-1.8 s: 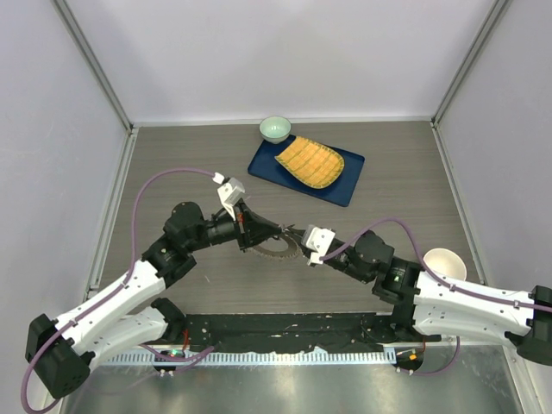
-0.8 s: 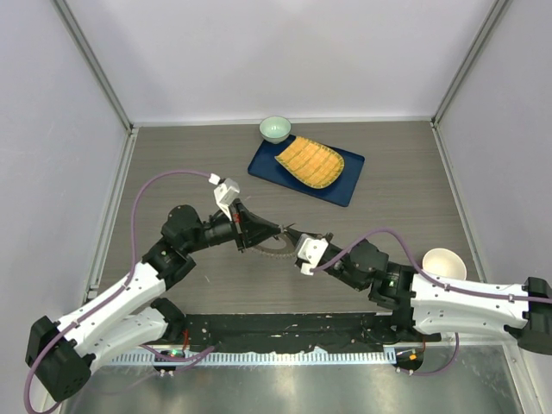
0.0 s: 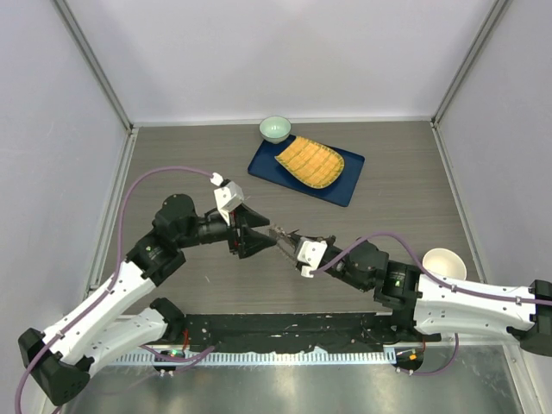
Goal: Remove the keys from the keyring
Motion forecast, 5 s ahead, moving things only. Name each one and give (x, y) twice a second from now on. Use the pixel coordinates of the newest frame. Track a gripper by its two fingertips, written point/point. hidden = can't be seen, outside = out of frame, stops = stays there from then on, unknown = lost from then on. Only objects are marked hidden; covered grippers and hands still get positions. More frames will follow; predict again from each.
large metal keyring with keys: (285, 246) (283, 251) (282, 257) (283, 260) (283, 261) (283, 259) (284, 253) (284, 247) (283, 244) (284, 247) (286, 254)
robot's left gripper: (270, 222)/(276, 239) (267, 225)/(270, 245) (278, 224)/(276, 245) (282, 234)/(278, 251) (283, 241)/(282, 247) (284, 242)/(284, 242) (286, 236)/(286, 236) (290, 233)/(290, 233) (291, 233)/(291, 233) (290, 237)/(290, 237) (287, 243)/(287, 243)
robot's right gripper: (290, 235)/(290, 235) (287, 238)/(287, 238) (287, 244)/(287, 244) (286, 246)/(286, 246) (286, 246)/(286, 246) (290, 244)/(290, 244) (292, 237)/(292, 237) (294, 233)/(294, 233) (298, 230)/(298, 230) (298, 231)/(298, 231) (297, 237)/(297, 237)

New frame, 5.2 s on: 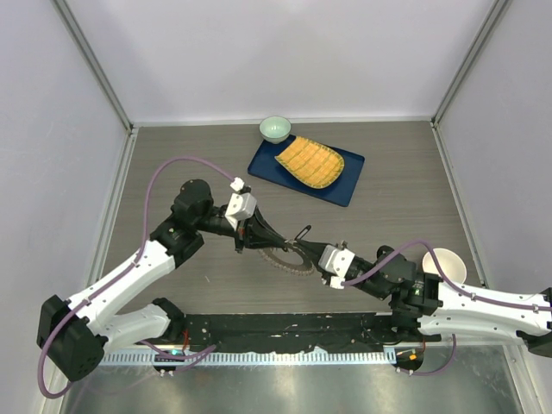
large metal keyring with keys: (287, 256) (287, 259) (287, 258) (282, 254) (281, 253) (279, 242) (277, 243) (279, 243) (284, 240) (295, 241) (287, 237)
robot's left gripper: (286, 245)/(286, 245) (283, 246)/(283, 246) (283, 249)/(283, 249) (287, 248)/(287, 248) (286, 246)/(286, 246) (288, 237)/(288, 237) (285, 235)/(285, 235) (282, 228)/(282, 228) (284, 218)/(284, 218) (282, 213)/(282, 213) (266, 188)/(273, 204)
robot's right gripper: (296, 238)/(296, 238) (294, 241)/(294, 241) (293, 242)/(293, 242) (294, 239)/(294, 239) (293, 236)/(293, 236) (293, 226)/(293, 226) (290, 225)/(290, 225) (293, 226)/(293, 226) (296, 225)/(296, 225) (301, 227)/(301, 227) (296, 223)/(296, 223)

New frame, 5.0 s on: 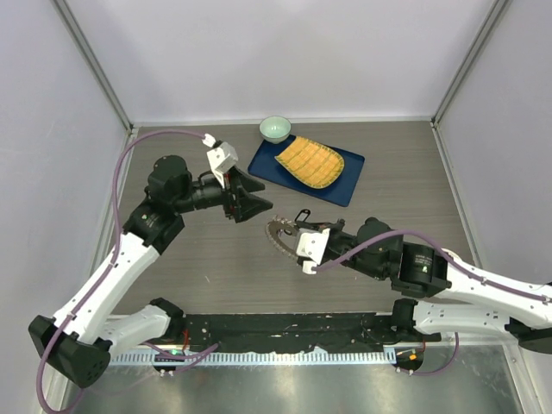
large metal keyring with keys: (286, 237) (287, 238) (286, 239) (286, 242) (286, 242) (284, 239) (281, 228) (278, 219) (282, 216) stops
robot's left gripper: (265, 187)/(273, 204) (277, 212)/(277, 233) (283, 212)/(283, 227) (283, 215)/(283, 226) (283, 218)/(283, 227) (283, 224)/(283, 224) (285, 209)/(285, 209) (281, 207)/(281, 207) stops
robot's right gripper: (296, 222)/(296, 222) (289, 223)/(289, 223) (288, 221)/(288, 221) (288, 220)/(288, 220) (288, 220)/(288, 220) (288, 221)/(288, 221) (289, 212)/(289, 212) (289, 204)/(289, 204) (292, 199)/(292, 199) (290, 196)/(290, 196) (289, 195)/(289, 195)

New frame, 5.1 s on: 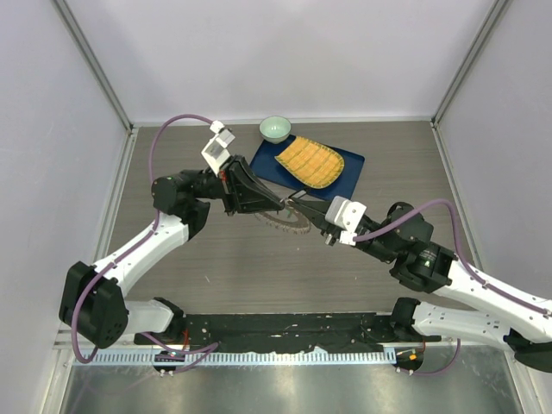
large metal keyring with keys: (283, 216) (286, 214) (288, 204) (289, 201) (291, 201) (291, 203) (286, 209) (283, 209) (282, 207) (284, 196) (283, 205)
robot's left gripper: (283, 205)/(283, 205) (283, 205)/(283, 205) (283, 201)/(283, 201) (284, 202)/(284, 202) (285, 200)/(285, 200) (284, 206)/(284, 206) (284, 207)/(284, 207) (282, 204)/(282, 204) (279, 198)/(279, 198) (278, 194)/(278, 194) (281, 199)/(281, 199)

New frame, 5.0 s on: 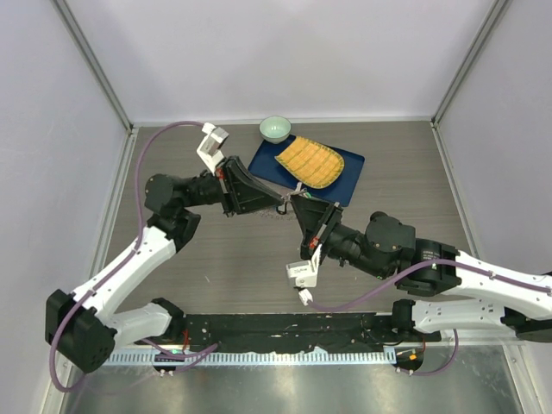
large metal keyring with keys: (283, 205) (275, 201) (267, 191) (264, 173) (273, 175) (277, 177) (281, 178) (317, 181) (323, 185) (319, 186) (307, 188)
robot's left gripper: (282, 199)/(282, 199) (281, 194)/(281, 194) (273, 158)/(273, 158) (273, 152)/(273, 152) (279, 155)/(279, 155) (283, 156)/(283, 156) (283, 157)/(282, 157) (283, 121)/(287, 133) (291, 157)/(292, 169) (310, 171)/(310, 183) (313, 165)/(313, 175)
robot's right gripper: (292, 197)/(292, 197) (290, 192)/(290, 192) (278, 155)/(278, 155) (279, 153)/(279, 153) (288, 157)/(288, 157) (292, 157)/(292, 157) (296, 158)/(296, 158) (318, 163)/(318, 163) stops

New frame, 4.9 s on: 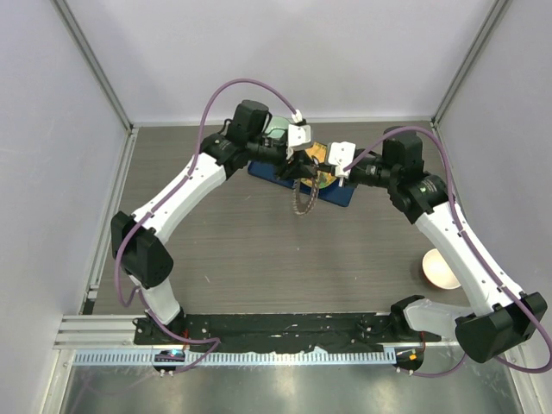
large metal keyring with keys: (306, 188) (310, 189) (310, 189) (311, 190) (313, 189) (312, 188) (310, 186) (315, 188) (307, 182) (317, 189) (318, 189)
robot's left gripper: (312, 165)/(313, 176) (311, 162)/(311, 173) (314, 164)/(314, 173) (312, 166)/(312, 177) (312, 167)/(313, 173) (313, 170)/(313, 170) (304, 166)/(304, 166) (302, 158)/(302, 158) (302, 154)/(297, 167) (301, 148)/(304, 161) (307, 165)/(308, 176)

